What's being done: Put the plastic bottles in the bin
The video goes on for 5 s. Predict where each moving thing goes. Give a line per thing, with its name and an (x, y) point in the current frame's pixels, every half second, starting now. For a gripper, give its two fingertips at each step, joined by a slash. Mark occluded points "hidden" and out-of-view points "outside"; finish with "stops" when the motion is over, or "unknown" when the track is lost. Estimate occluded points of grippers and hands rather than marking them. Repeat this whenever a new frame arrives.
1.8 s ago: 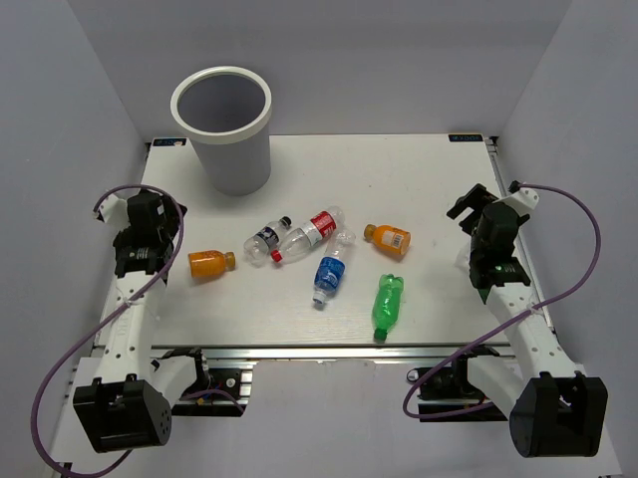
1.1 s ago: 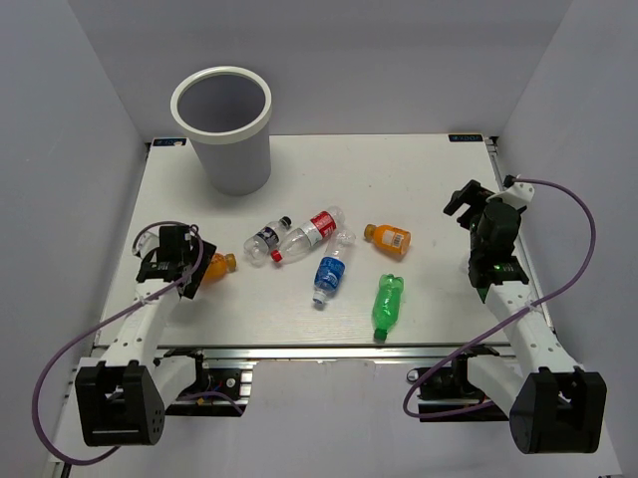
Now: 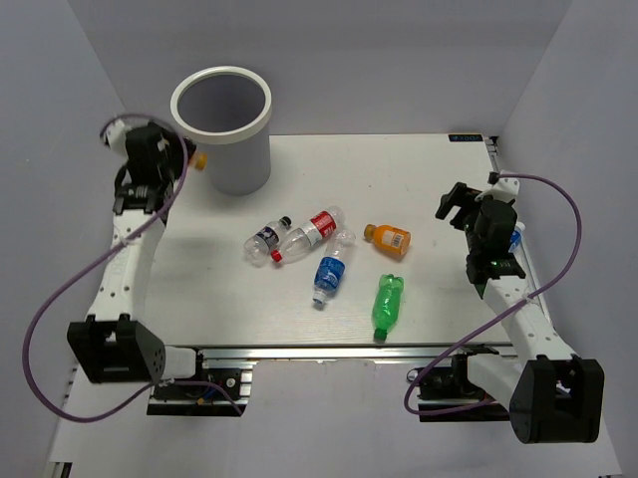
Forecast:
orange juice bottle: (181, 157) (216, 97) hidden hidden hidden hidden hidden hidden hidden hidden hidden
clear bottle with black label: (266, 239) (266, 239) (266, 239) (266, 238) (265, 233) (267, 187) (248, 102) hidden hidden hidden hidden
left gripper: (194, 145)/(181, 177) (202, 63)/(232, 93) (257, 103)/(280, 137) (265, 164)/(284, 192) (261, 208)/(278, 232) (261, 171)/(279, 193) (239, 89)/(259, 113) (225, 67)/(248, 98) (241, 108)/(265, 138) (270, 168)/(292, 196) (293, 212)/(311, 237)
right gripper: (437, 217)/(453, 226) (433, 219)/(450, 227) (428, 223)/(446, 229) (428, 224)/(446, 229) (430, 224)/(447, 229) (431, 223)/(447, 229) (432, 224)/(448, 230) (432, 226)/(449, 231) (430, 226)/(447, 232) stops

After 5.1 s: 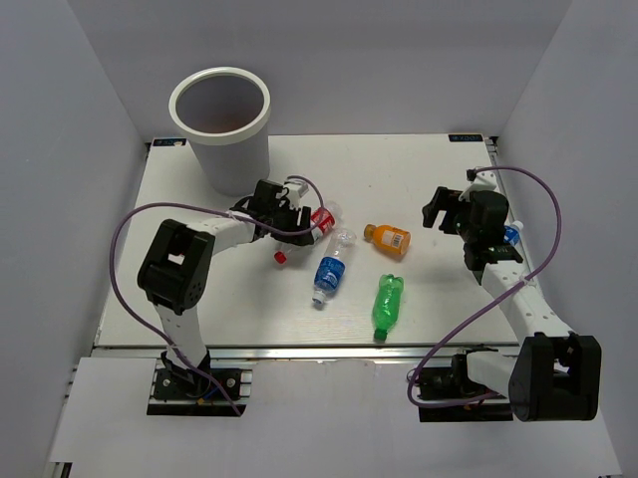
clear bottle with red label: (308, 232) (301, 134) (255, 105) hidden hidden hidden hidden hidden hidden hidden hidden
clear bottle with blue label: (333, 266) (333, 266) (333, 266) (333, 266) (333, 266) (338, 270) (308, 211) (265, 132) (233, 90) (227, 116) hidden
left gripper: (293, 211)/(311, 235) (285, 122)/(305, 145) (240, 74)/(264, 96) (224, 74)/(250, 95) (291, 181)/(314, 204) (323, 240)/(346, 259) (296, 194)/(319, 215) (254, 120)/(277, 147) (209, 74)/(242, 89) (188, 79)/(233, 69) (249, 106)/(274, 121)
right gripper: (426, 227)/(443, 232) (426, 226)/(443, 231) (428, 225)/(445, 230) (429, 223)/(446, 229) (434, 223)/(450, 231) (435, 235)/(451, 245) (434, 239)/(450, 249) stops

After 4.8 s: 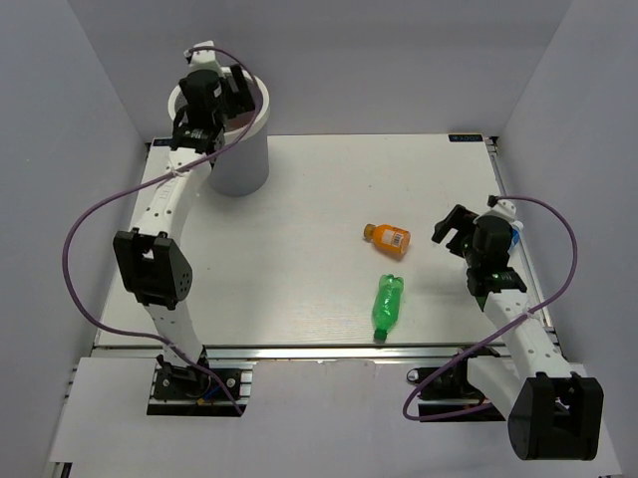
orange bottle with white label: (388, 238) (388, 238) (387, 238) (387, 239) (361, 234) (334, 229) (284, 156) (233, 78) hidden hidden (212, 134)
left gripper: (217, 72)/(246, 80) (323, 185)/(337, 217) (308, 196)/(321, 229) (292, 205)/(305, 241) (305, 208)/(323, 235) (320, 210)/(342, 229) (272, 137)/(297, 154) (221, 60)/(249, 75) (189, 57)/(231, 50) (193, 59)/(233, 59) (240, 94)/(269, 118)
right gripper: (434, 240)/(450, 250) (426, 247)/(444, 254) (404, 244)/(423, 257) (382, 240)/(401, 260) (367, 232)/(369, 258) (352, 224)/(337, 255) (360, 240)/(360, 258) (370, 257)/(387, 262) (373, 285)/(398, 289) (373, 308)/(397, 312) (369, 317)/(390, 319)

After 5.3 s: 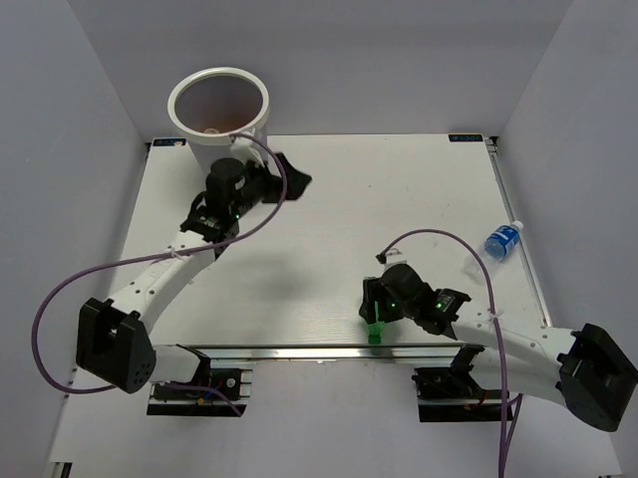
green bottle: (375, 310) (339, 272) (334, 257) (311, 205) (275, 140) (207, 77) (222, 123) stops
clear bottle with blue label: (493, 250) (493, 250) (493, 250) (493, 250) (493, 250) (493, 250) (493, 250) (493, 252) (493, 247) (462, 241) (403, 236)
left gripper: (280, 154)/(310, 180) (314, 204)/(342, 236) (316, 212)/(339, 238) (296, 170)/(317, 190) (258, 111)/(280, 126) (174, 43)/(207, 59) (186, 45)/(220, 69) (236, 133)/(264, 149) (243, 147)/(271, 164) (259, 162)/(287, 179) (288, 181)/(315, 198)
right gripper: (363, 316)/(385, 320) (328, 280)/(348, 290) (321, 265)/(345, 274) (332, 266)/(358, 274) (352, 266)/(379, 274) (402, 245)/(421, 251) (462, 227)/(478, 237) (478, 230)/(497, 241) (476, 230)/(496, 242) (450, 228)/(462, 243) (401, 223)/(398, 243)

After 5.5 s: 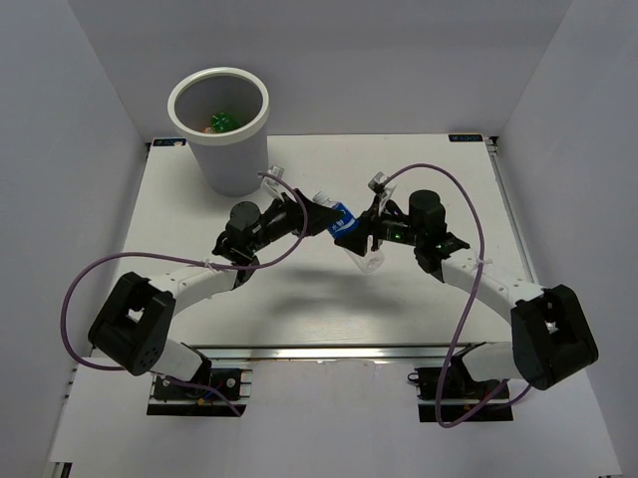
clear bottle with blue label: (349, 231) (345, 228) (306, 194) (240, 137) (208, 112) (208, 119) (210, 116) (212, 110) (216, 95) (234, 113) (231, 114)
left gripper: (315, 199)/(340, 215) (321, 197)/(343, 212) (281, 155)/(305, 173) (209, 86)/(238, 107) (157, 51)/(192, 78) (125, 52)/(167, 86) (151, 65)/(184, 97) (182, 79)/(206, 108) (191, 66)/(212, 96) (209, 72)/(228, 100) (149, 131)/(190, 151)
right gripper: (357, 219)/(339, 243) (355, 218)/(339, 244) (366, 225)/(361, 244) (384, 235)/(398, 244) (397, 240)/(419, 243) (402, 237)/(424, 241) (403, 237)/(424, 241) (403, 238)/(423, 242) (401, 238)/(421, 242) (401, 239)/(421, 242) (415, 234)/(434, 239)

